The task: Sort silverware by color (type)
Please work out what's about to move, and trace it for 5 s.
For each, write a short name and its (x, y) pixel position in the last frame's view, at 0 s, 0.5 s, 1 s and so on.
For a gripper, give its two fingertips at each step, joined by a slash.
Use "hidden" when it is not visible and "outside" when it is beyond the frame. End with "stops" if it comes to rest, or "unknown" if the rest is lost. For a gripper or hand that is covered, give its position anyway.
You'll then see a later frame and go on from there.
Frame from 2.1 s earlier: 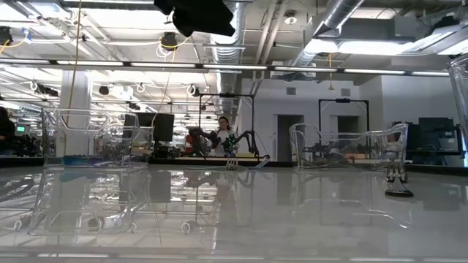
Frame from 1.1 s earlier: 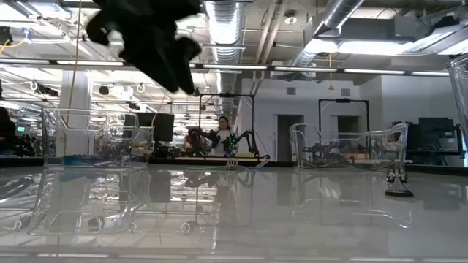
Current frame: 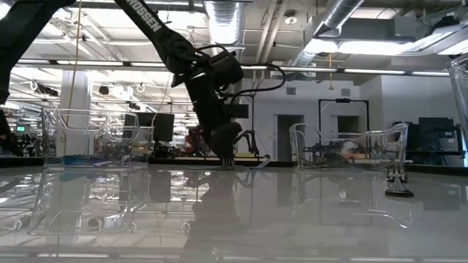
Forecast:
gray plastic fork: (230, 167) (232, 168) (232, 168) (232, 168) (232, 168) (232, 168) (232, 168) (232, 169) (231, 169) (229, 169) (233, 123)
robot's left gripper: (229, 157)/(240, 155) (226, 162)/(238, 157) (240, 151)/(251, 143) (247, 138)/(258, 132) (233, 158)/(245, 155) (224, 168)/(232, 166) (241, 148)/(241, 148) (256, 127)/(258, 126) (250, 163)/(258, 161) (236, 170)/(240, 169) (268, 134)/(268, 134)
robot's right gripper: outside outside outside outside/(353, 0) outside/(347, 1) outside/(344, 1) outside/(342, 0) outside/(340, 2) outside outside outside

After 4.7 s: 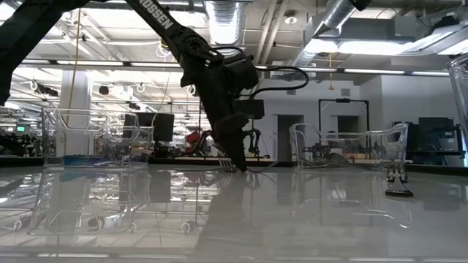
gray plastic fork: (228, 169) (237, 93) (210, 74) (161, 95) (120, 116) (108, 138) (99, 156) stops
robot's left gripper: (239, 168)/(240, 168) (271, 90)/(271, 90) (208, 57)/(208, 57) (156, 100)/(156, 100) (138, 108)/(138, 108) (129, 111)/(136, 108) (160, 67)/(163, 58) (165, 56)/(165, 43) (158, 49)/(155, 35) (158, 52)/(153, 37) (160, 33)/(152, 14)
robot's right gripper: outside outside outside outside/(252, 6) outside/(246, 30) (265, 60)/(267, 89) (401, 113)/(367, 131) (446, 179)/(394, 183) (409, 124)/(381, 131) outside outside

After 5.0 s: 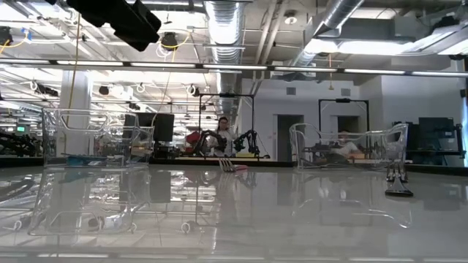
silver metal fork: (398, 183) (398, 183) (398, 183) (400, 183) (396, 183) (350, 132) (316, 78) (331, 79) (339, 103) (344, 132) (347, 153)
robot's left gripper: (160, 33)/(152, 14) (147, 32)/(140, 11) (161, 47)/(160, 32) (169, 58)/(171, 45) stops
robot's right gripper: outside (415, 99)/(376, 111) (408, 145)/(384, 152) (414, 164)/(389, 168) (408, 197)/(392, 197) (362, 151)/(360, 151) (316, 74)/(315, 74) (326, 74)/(326, 75) (332, 100)/(331, 100) (339, 131)/(338, 131) (349, 129)/(347, 130)

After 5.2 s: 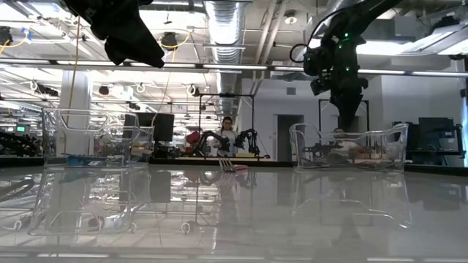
clear plastic bin: hidden hidden hidden hidden hidden hidden (403, 125) (424, 124) (445, 123) (455, 123) (457, 123)
pile of red-handled utensils: hidden hidden hidden hidden hidden hidden (406, 179) (429, 176) (452, 173) (463, 173) (466, 173)
robot's left gripper: (167, 60)/(171, 47) (171, 63)/(174, 51) (177, 70)/(177, 61) (190, 78)/(189, 66) (187, 77)/(186, 64) (187, 78)/(186, 65) (188, 79)/(188, 66) (191, 80)/(192, 68) stops
robot's right gripper: (349, 124)/(347, 125) (361, 59)/(360, 67) outside outside outside (411, 112)/(410, 112) outside outside outside outside outside

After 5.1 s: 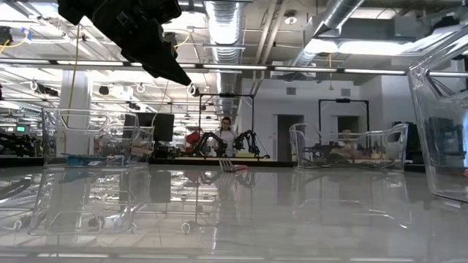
robot's right gripper: outside outside outside outside outside outside outside outside outside (465, 110)/(465, 110) (442, 58)/(442, 59)

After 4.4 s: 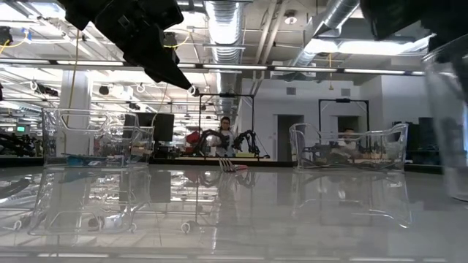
red-handled fork: (234, 167) (234, 167) (234, 167) (235, 167) (239, 167) (249, 168) (239, 139) (216, 90) (193, 41) (199, 40) (212, 51)
clear plastic bin: (461, 123) (456, 123) (451, 124) stops
robot's left gripper: (192, 82)/(193, 70) (191, 82)/(192, 70) (226, 96)/(232, 90) (242, 140)/(253, 136) (236, 168)/(254, 164) (237, 175)/(247, 173) (233, 128)/(234, 128) (178, 60)/(178, 60) (171, 36)/(171, 36) (191, 46)/(191, 46) (200, 54)/(200, 54)
robot's right gripper: outside (438, 90)/(438, 90) (398, 15)/(398, 16) (384, 32)/(384, 32) (373, 44)/(373, 44) (364, 46)/(364, 46) (354, 41)/(354, 41) (324, 40)/(324, 41) (293, 33)/(294, 34) outside/(236, 22) (215, 22)/(225, 61)

